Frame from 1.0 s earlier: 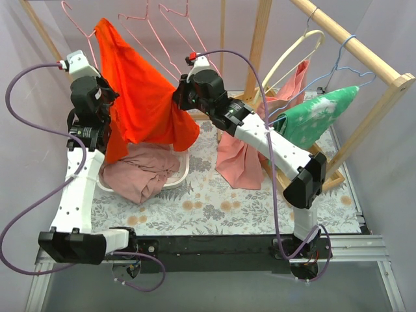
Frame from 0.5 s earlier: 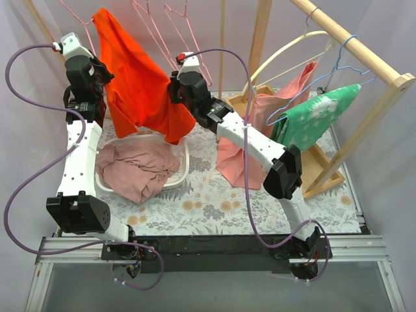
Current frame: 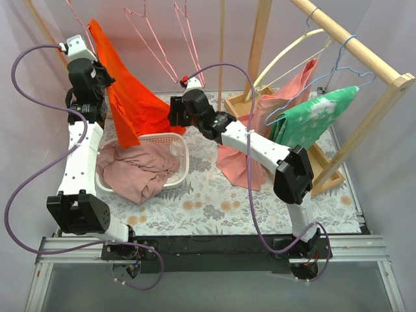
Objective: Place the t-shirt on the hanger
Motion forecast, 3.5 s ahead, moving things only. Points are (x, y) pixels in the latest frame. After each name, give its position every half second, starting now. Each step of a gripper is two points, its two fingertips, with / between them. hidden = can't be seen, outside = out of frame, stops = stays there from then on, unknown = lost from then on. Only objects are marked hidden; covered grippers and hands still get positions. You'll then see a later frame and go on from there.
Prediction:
orange t-shirt: (130, 99) (127, 96) (128, 87) (132, 90) stops
pink wire hanger: (95, 48) (95, 44) (97, 33) (108, 43) stops
robot's left gripper: (101, 68)/(103, 67) (97, 70)/(100, 70) (96, 52)/(99, 52) (102, 60)/(111, 58) (74, 55)/(98, 38) (183, 84)/(213, 79) (187, 160)/(211, 158) unknown
robot's right gripper: (168, 117)/(181, 115) (163, 128)/(176, 126) (162, 130)/(174, 128) (161, 130)/(174, 127) (162, 130)/(177, 126) (180, 134)/(200, 129) (216, 162)/(238, 157) unknown

